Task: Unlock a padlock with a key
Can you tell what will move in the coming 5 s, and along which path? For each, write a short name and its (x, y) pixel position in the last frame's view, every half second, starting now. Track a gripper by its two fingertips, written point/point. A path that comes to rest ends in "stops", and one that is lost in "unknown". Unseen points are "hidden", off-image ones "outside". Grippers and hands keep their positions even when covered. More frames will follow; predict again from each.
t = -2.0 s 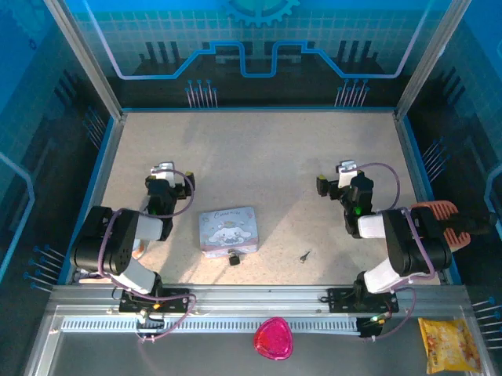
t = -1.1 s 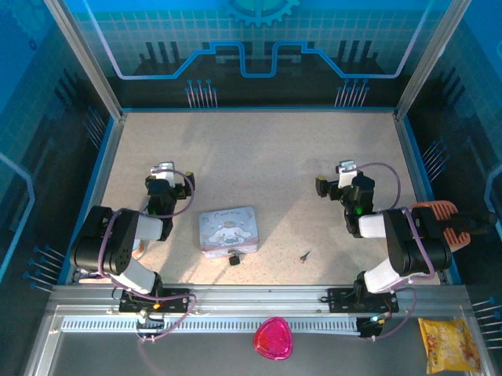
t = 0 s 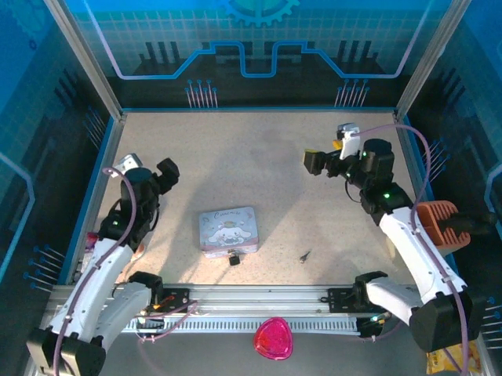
robot's left gripper: (140, 180)/(165, 163) (176, 193)/(200, 185) (189, 203)/(213, 200) stops
robot's right gripper: (310, 149)/(337, 145) (308, 175)/(332, 180) (288, 220)/(317, 226) (300, 239)/(319, 249) (306, 250)/(315, 256) (302, 252)/(311, 258) (305, 255)/(311, 258) (302, 251)/(307, 254) (307, 251)/(312, 254) (310, 253)/(316, 257) (301, 251)/(308, 254)

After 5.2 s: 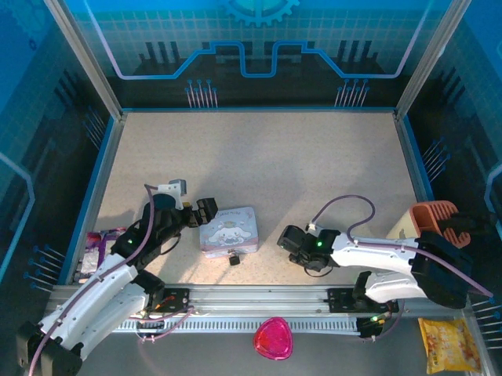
small metal key: hidden hidden hidden hidden hidden (255, 212) (252, 209) (248, 205) (246, 201) (245, 196) (245, 191)
robot's left gripper: (187, 202)/(212, 200) (187, 202)/(212, 200) (187, 202)/(212, 200) (187, 202)/(212, 200) (195, 197)/(219, 194) (227, 195)/(244, 192) (246, 195)/(256, 193) (249, 192)/(251, 192) (247, 185)/(247, 185) (241, 184)/(241, 184) (242, 184)/(242, 184)
robot's right gripper: (300, 251)/(306, 254) (297, 249)/(304, 253) (295, 248)/(301, 251) (295, 246)/(296, 246) (282, 227)/(282, 227) (259, 211)/(259, 210) (251, 204)/(251, 204) (252, 203)/(252, 202) (258, 195)/(264, 193) (258, 186)/(262, 184) (250, 186)/(253, 184)

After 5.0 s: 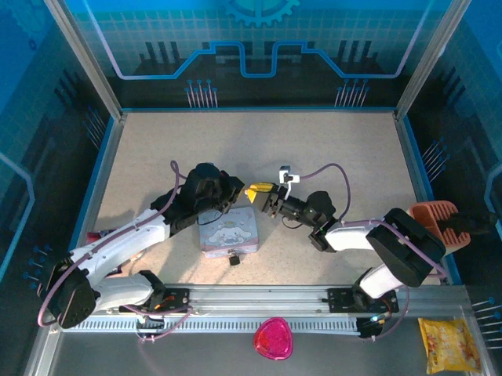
small metal key: (245, 190) (244, 191) (244, 192) (243, 192) (242, 193) (242, 193) (244, 193) (261, 188) (275, 193) stops
pastel cartoon tin box: (228, 232) (228, 232) (228, 232) (228, 232) (228, 232) (228, 232) (228, 232) (228, 232) (228, 232) (233, 217) (237, 201)
robot's left gripper: (242, 184)/(242, 184) (244, 185)/(244, 185) (244, 186)/(244, 186) (242, 186)/(242, 186) (240, 186)/(240, 186) (240, 187)/(240, 186) (239, 187)/(240, 186) (200, 179)/(220, 168) (211, 240)/(231, 245) (214, 253)/(235, 256) (224, 236)/(244, 236)
robot's right gripper: (250, 187)/(253, 184) (248, 191)/(249, 189) (248, 192)/(250, 189) (246, 190)/(248, 188) (246, 191)/(247, 190) (245, 193)/(247, 192) (247, 192)/(247, 192) (267, 188)/(268, 188) (282, 194)/(282, 194) stops

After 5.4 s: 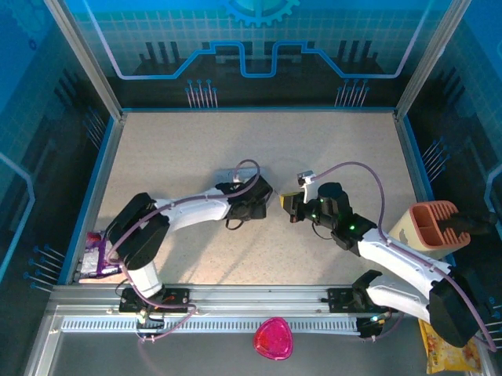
small metal key: (278, 193) (282, 196) (280, 196) (280, 196) (280, 197) (278, 201) (275, 214) (267, 212) (267, 207) (267, 205) (265, 203)
pastel cartoon tin box: (241, 189) (242, 184) (242, 184) (242, 184) (242, 184) (242, 185) (247, 182) (251, 180) (252, 181) (251, 179) (249, 176)
robot's left gripper: (240, 208)/(259, 208) (234, 208)/(252, 208) (237, 207)/(252, 206) (239, 208)/(251, 207) (243, 206)/(248, 206) (247, 206)/(250, 206) (253, 202)/(256, 201) (258, 195)/(260, 193) (259, 194)/(261, 193) (259, 193)/(261, 192) (256, 191)/(258, 190)
robot's right gripper: (286, 195)/(286, 195) (290, 197)/(290, 197) (287, 198)/(288, 198) (287, 198)/(288, 198) (287, 198)/(288, 198) (285, 203)/(285, 203) (280, 216)/(281, 217) (272, 213)/(272, 213) (271, 207)/(271, 207) (271, 205)/(271, 206) (269, 204)/(269, 204)

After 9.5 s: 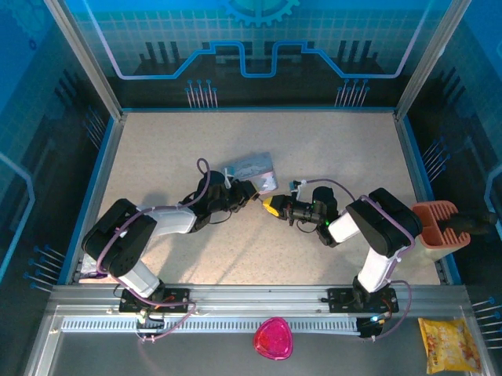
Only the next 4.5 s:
small metal key: (262, 201) (262, 203) (262, 203) (262, 204) (263, 205) (265, 206) (265, 205) (265, 208) (262, 213) (260, 218)
small black padlock: (255, 196) (254, 197) (254, 198) (255, 199) (256, 201) (257, 202) (258, 202) (258, 205) (256, 210) (253, 213)
pastel cartoon tin box: (250, 175) (250, 175) (250, 175) (250, 176) (250, 178) (251, 179) (251, 180) (251, 183) (248, 187) (248, 189)
robot's left gripper: (258, 191)/(259, 189) (257, 192)/(259, 191) (258, 193)/(260, 191) (258, 195)/(260, 193) (260, 197)/(262, 195) (261, 197)/(262, 195) (263, 202)/(265, 200) (261, 208)/(267, 204) (256, 213)/(262, 208) (254, 211)/(256, 209)
robot's right gripper: (265, 200)/(265, 200) (265, 201)/(265, 202) (265, 202)/(265, 202) (265, 204)/(265, 204) (267, 206)/(267, 206) (268, 205)/(268, 205) (269, 205)/(269, 205) (268, 207)/(268, 208) (264, 215)/(265, 215) (263, 218)/(263, 218)

